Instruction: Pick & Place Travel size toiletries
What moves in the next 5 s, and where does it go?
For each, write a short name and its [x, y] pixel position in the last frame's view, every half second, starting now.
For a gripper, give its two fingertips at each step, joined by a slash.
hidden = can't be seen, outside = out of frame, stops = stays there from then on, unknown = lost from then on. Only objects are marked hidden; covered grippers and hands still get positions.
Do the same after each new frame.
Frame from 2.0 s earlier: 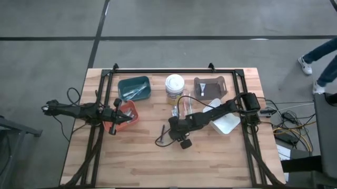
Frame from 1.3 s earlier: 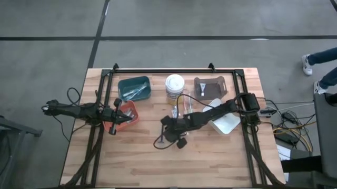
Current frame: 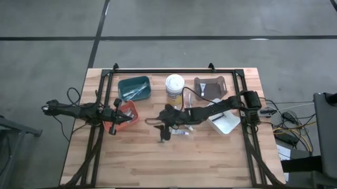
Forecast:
dark disposable razor: [162, 134] [162, 134] [162, 134] [162, 134] [162, 134] [162, 134] [162, 134] [163, 134] [165, 134] [169, 133] [173, 132]
robot's right gripper: [154, 126]/[155, 120] [153, 124]/[159, 120] [159, 128]/[167, 127] [155, 128]/[164, 126] [154, 130]/[165, 128] [156, 133]/[167, 132] [159, 133]/[168, 132] [163, 132]/[169, 131] [165, 131]/[169, 131] [168, 131]/[169, 131] [169, 130]/[170, 130]

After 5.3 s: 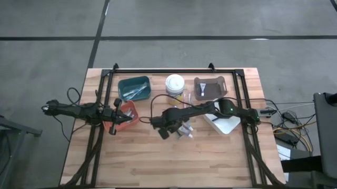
dark disposable razor: [175, 131] [181, 127] [191, 115] [204, 111] [214, 111] [220, 112] [220, 112] [220, 112] [220, 111] [218, 113] [218, 114]
robot's right gripper: [174, 129]/[175, 128] [178, 123]/[178, 123] [189, 113]/[189, 113] [201, 108]/[201, 107] [213, 107]/[213, 107] [218, 109]/[218, 109] [218, 109]/[218, 109] [217, 109]/[218, 109] [217, 107]/[218, 106] [214, 105]/[217, 102] [207, 103]/[210, 100]

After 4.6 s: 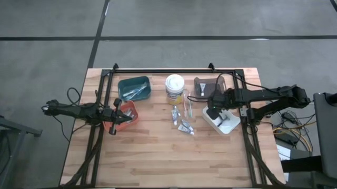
robot's right gripper: [214, 106]/[217, 102] [205, 102]/[208, 99] [195, 103]/[198, 99] [193, 108]/[196, 104] [181, 113]/[183, 109] [176, 120]/[177, 115] [174, 121]/[175, 116] [176, 121]/[177, 116] [180, 118]/[181, 114] [179, 117]/[183, 112] [181, 123]/[184, 118]

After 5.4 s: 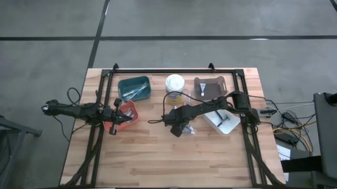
small toothpaste tube: [187, 125] [188, 124] [187, 121] [195, 114] [205, 105] [211, 97] [212, 89] [209, 88] [207, 89] [204, 89] [201, 90]
robot's right gripper: [181, 124]/[183, 120] [182, 122]/[182, 121] [179, 120]/[180, 118] [186, 112]/[186, 111] [199, 104]/[199, 103] [205, 89]/[206, 88] [207, 81]/[208, 81] [203, 81]/[204, 80] [203, 83]/[204, 82] [202, 83]/[205, 81] [199, 87]/[203, 85]

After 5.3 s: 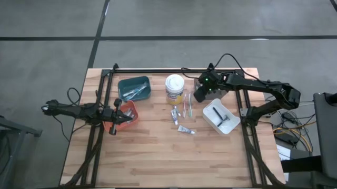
robot's right gripper: [196, 92]/[199, 89] [190, 96]/[192, 93] [186, 107]/[187, 103] [189, 125]/[189, 120] [188, 133]/[188, 128] [189, 132]/[189, 127] [184, 137]/[184, 132] [186, 134]/[186, 129] [187, 132]/[187, 127] [188, 133]/[188, 130] [192, 128]/[192, 127]

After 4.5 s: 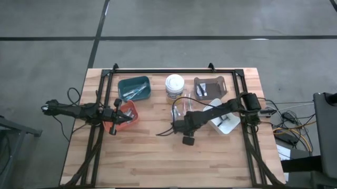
small toothpaste tube: hidden hidden hidden [205, 107] [205, 99] [203, 96] [202, 92] [206, 88] [207, 88] [205, 89] [204, 89]
robot's right gripper: [188, 133]/[188, 130] [192, 128]/[192, 127] [201, 119]/[201, 118] [207, 108]/[207, 107] [209, 102]/[210, 101] [206, 98]/[206, 97] [203, 96]/[203, 95] [208, 90]/[209, 89] [211, 94]/[212, 92] [208, 93]/[210, 89] [204, 97]/[205, 94]

